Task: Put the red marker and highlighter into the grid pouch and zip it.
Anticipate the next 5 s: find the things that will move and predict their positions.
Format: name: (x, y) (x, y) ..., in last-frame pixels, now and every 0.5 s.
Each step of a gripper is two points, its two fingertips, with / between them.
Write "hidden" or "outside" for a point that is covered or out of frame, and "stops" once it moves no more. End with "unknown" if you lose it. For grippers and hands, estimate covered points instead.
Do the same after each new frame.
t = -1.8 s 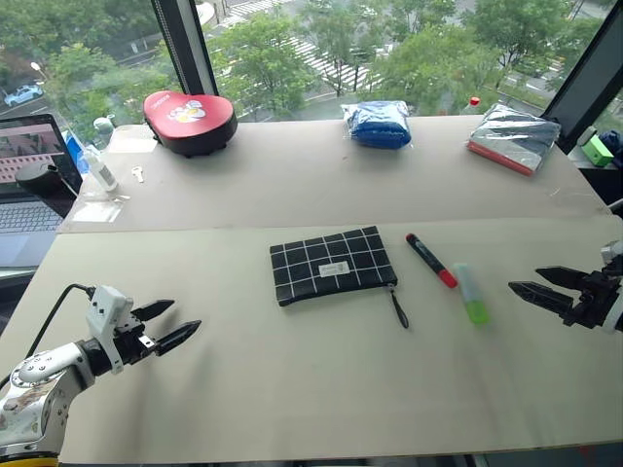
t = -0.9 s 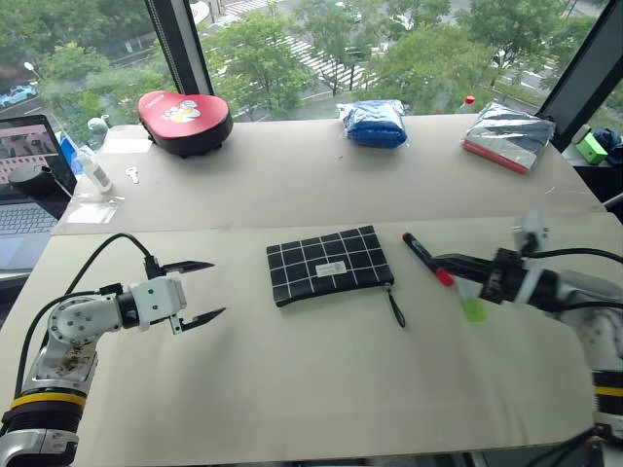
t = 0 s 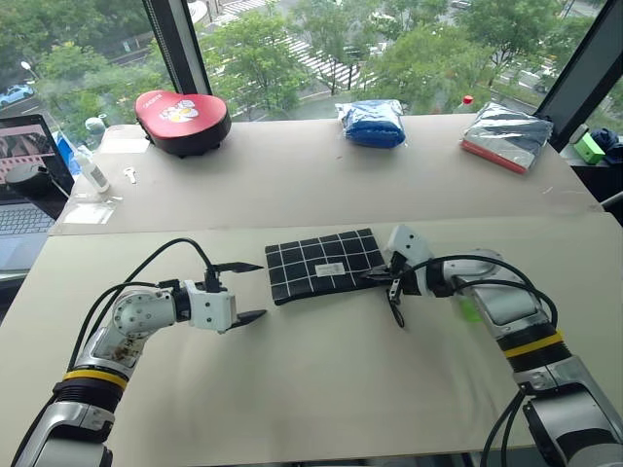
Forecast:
black grid pouch: (328, 267) (326, 269) (328, 270) (331, 267) (311, 275) (303, 279) stops
left gripper: (264, 268)/(267, 311) (281, 263)/(286, 304) (292, 262)/(291, 294) (295, 282)/(295, 285) (277, 300)/(277, 305) (275, 312)/(276, 318) (281, 315)/(282, 320) (284, 310)/(287, 321) (287, 303)/(294, 322) (277, 299)/(281, 342) (263, 315)/(263, 358)
right gripper: (363, 273)/(360, 276) (360, 279)/(357, 282) (361, 286)/(358, 289) (362, 286)/(359, 289) (382, 250)/(372, 263) (371, 247)/(360, 268) (354, 262)/(349, 274) (350, 271)/(348, 275) (349, 277)/(347, 280) stops

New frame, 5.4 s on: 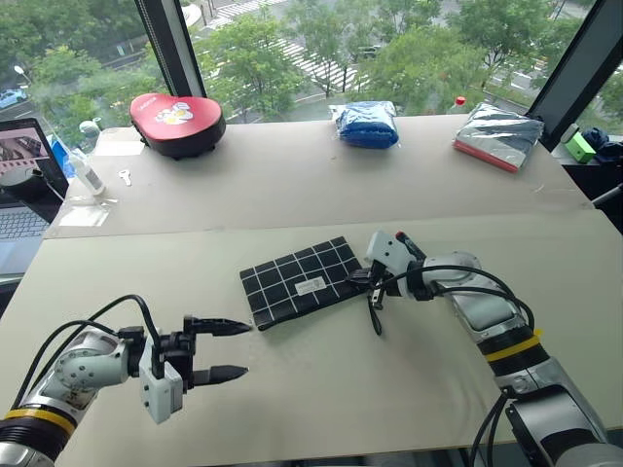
black grid pouch: (305, 281) (305, 281) (305, 281) (307, 279) (310, 272) (309, 255) (304, 234) (301, 235) (300, 235) (305, 237) (310, 240)
left gripper: (252, 328)/(248, 370) (262, 304)/(258, 341) (269, 292)/(268, 327) (281, 290)/(281, 318) (290, 300)/(290, 304) (292, 277)/(292, 282) (282, 245)/(284, 249) (282, 249)/(285, 254) (284, 253)/(287, 258) (289, 251)/(292, 255) (292, 254)/(295, 259)
right gripper: (347, 277)/(345, 280) (347, 277)/(345, 280) (348, 277)/(346, 280) (349, 277)/(347, 280) (350, 267)/(346, 273) (362, 228)/(348, 246) (375, 228)/(353, 247) (357, 226)/(345, 236) (334, 240)/(330, 244) (307, 259)/(303, 262) (341, 272)/(336, 285)

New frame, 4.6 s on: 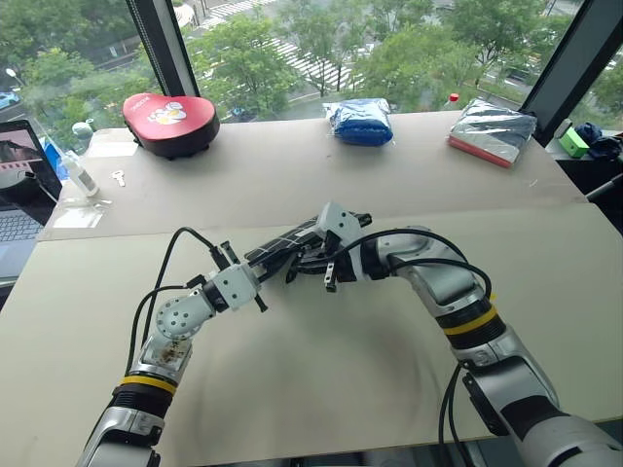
black grid pouch: (307, 237) (312, 241) (315, 243) (315, 243) (316, 242) (316, 243) (315, 243) (316, 245) (318, 250) (321, 255) (325, 259)
green highlighter: hidden hidden (469, 292) (469, 290) (468, 287) (468, 284) (470, 247) (442, 223) (409, 237) (377, 252) (359, 260)
left gripper: (290, 249)/(293, 254) (293, 256)/(296, 261) (295, 261)/(298, 266) (298, 261)/(300, 266) (300, 261)/(302, 266) (298, 260)/(301, 265) (297, 260)/(300, 265) (298, 262)/(301, 267) (304, 269)/(306, 274) (309, 277)/(311, 282) (311, 281)/(313, 286)
right gripper: (299, 264)/(296, 268) (357, 275)/(351, 291) (426, 268)/(411, 284) (449, 273)/(430, 286) (471, 279)/(449, 287) (471, 279)/(455, 286) (471, 243)/(457, 249) (442, 216)/(427, 227) (403, 232)/(394, 243) (364, 249)/(360, 260) (340, 255)/(338, 272)

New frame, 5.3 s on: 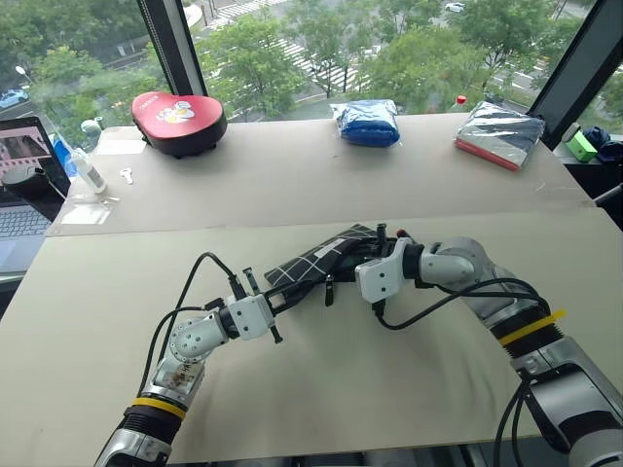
red and black marker: (429, 259) (429, 259) (429, 259) (428, 258) (423, 253) (433, 238) (415, 247) (389, 264) (370, 259) hidden hidden
right gripper: (337, 251)/(332, 275) (368, 232)/(363, 260) (402, 234)/(390, 257) (422, 239)/(404, 252) (427, 244)/(412, 253) (431, 233)/(422, 239) (415, 243)/(411, 252) (386, 259)/(385, 269) (348, 257)/(348, 267) (352, 265)/(352, 282) (410, 271)/(410, 302)

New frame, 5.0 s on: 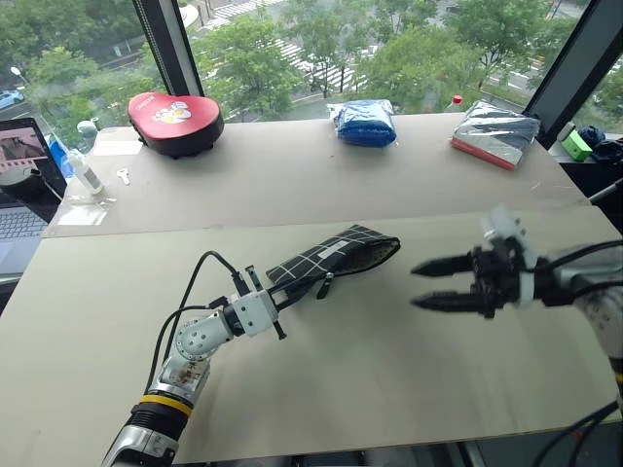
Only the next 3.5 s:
black grid pouch: (334, 259) (334, 258) (337, 259) (343, 263) (348, 266) (347, 263) (347, 272) (350, 295)
left gripper: (314, 277)/(316, 282) (315, 277)/(317, 282) (316, 278)/(318, 283) (317, 280)/(319, 285) (319, 281)/(320, 286) (321, 281)/(321, 286) (322, 296)/(322, 301) (320, 319)/(319, 324)
right gripper: (410, 271)/(410, 302) (358, 284)/(350, 310) (338, 276)/(326, 295) (359, 280)/(352, 292) (382, 278)/(378, 285) (418, 259)/(412, 267) (458, 264)/(446, 281) (472, 266)/(459, 282)

